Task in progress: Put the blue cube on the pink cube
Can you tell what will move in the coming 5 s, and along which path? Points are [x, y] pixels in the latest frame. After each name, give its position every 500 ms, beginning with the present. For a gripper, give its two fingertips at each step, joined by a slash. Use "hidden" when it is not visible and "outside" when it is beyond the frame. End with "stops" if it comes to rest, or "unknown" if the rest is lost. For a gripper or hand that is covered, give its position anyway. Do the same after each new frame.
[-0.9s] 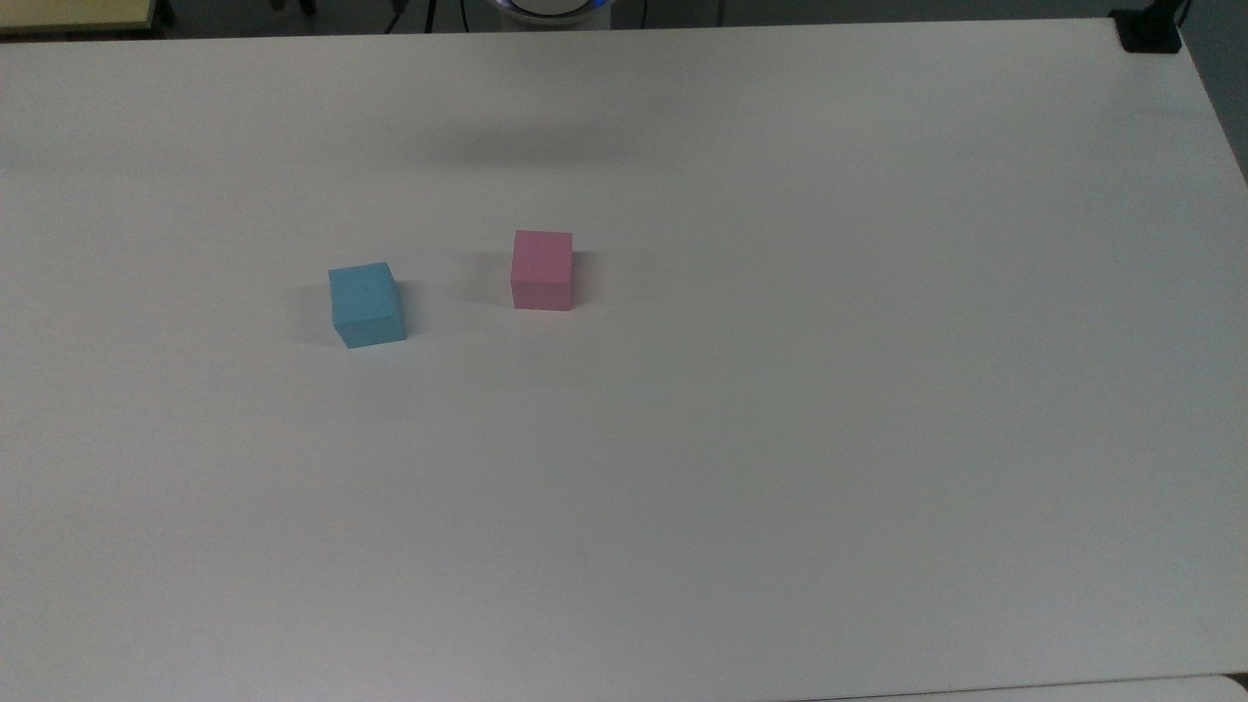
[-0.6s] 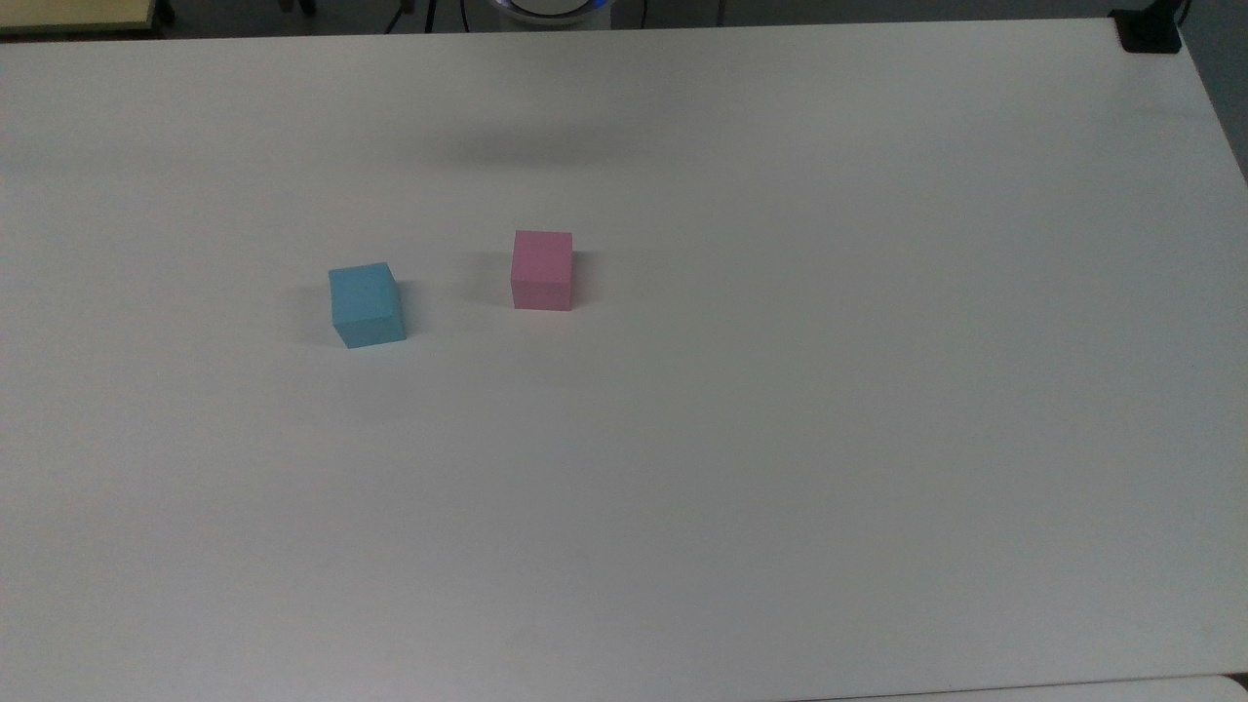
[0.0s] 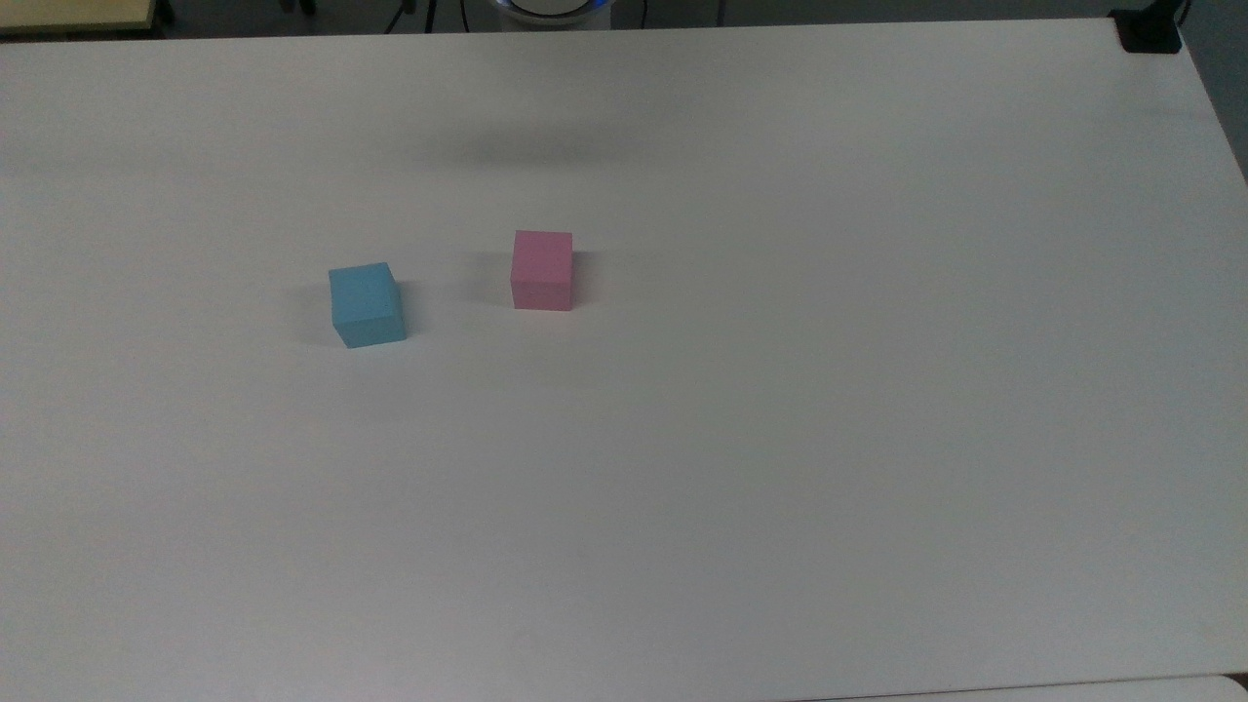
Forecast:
blue cube: [367, 304] [367, 304] [367, 304] [367, 304] [367, 304] [369, 304] [392, 283] [440, 205] [500, 204] [521, 226] [537, 236]
gripper: outside outside [217, 42]/[328, 28] [232, 196]/[330, 199] [286, 252]/[377, 252] [328, 299]/[416, 297] [344, 291]/[395, 292] [397, 190]/[451, 192] [475, 192]/[526, 198] [493, 213]/[543, 219] [513, 227]/[563, 232]

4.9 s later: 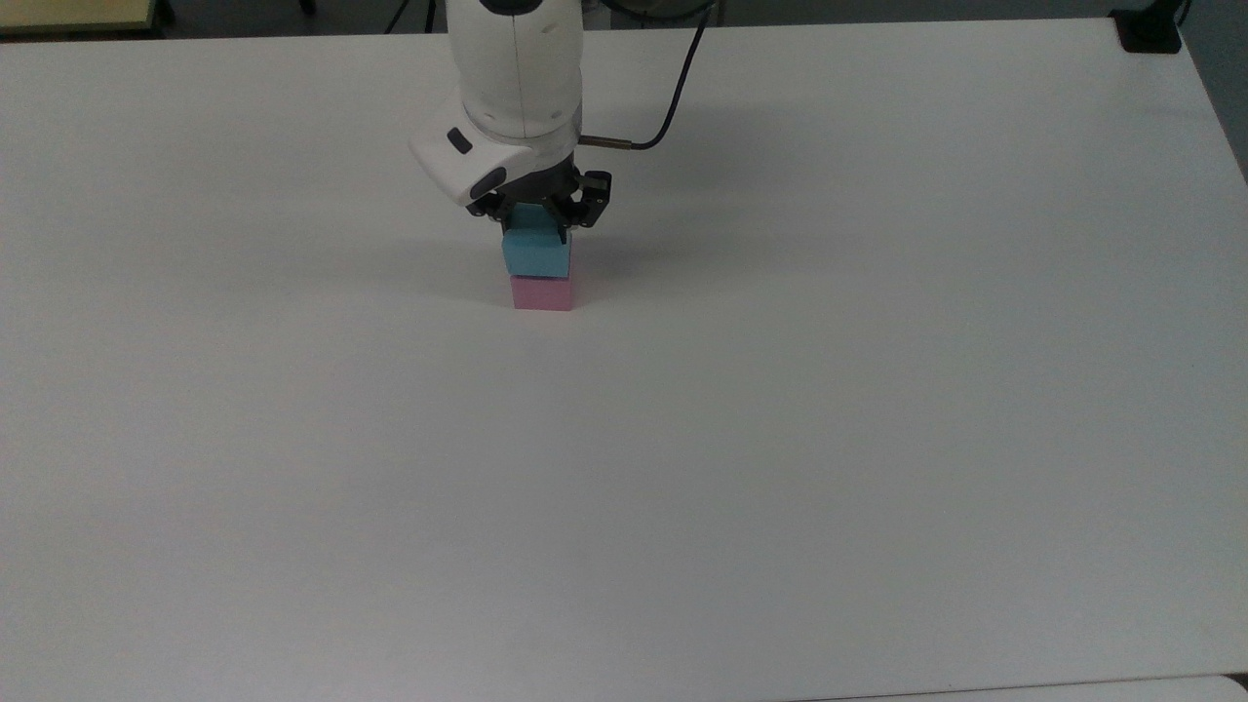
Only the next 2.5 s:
gripper: [507, 225]/[557, 230] [496, 222]/[583, 231] [415, 24]/[519, 51] outside outside outside

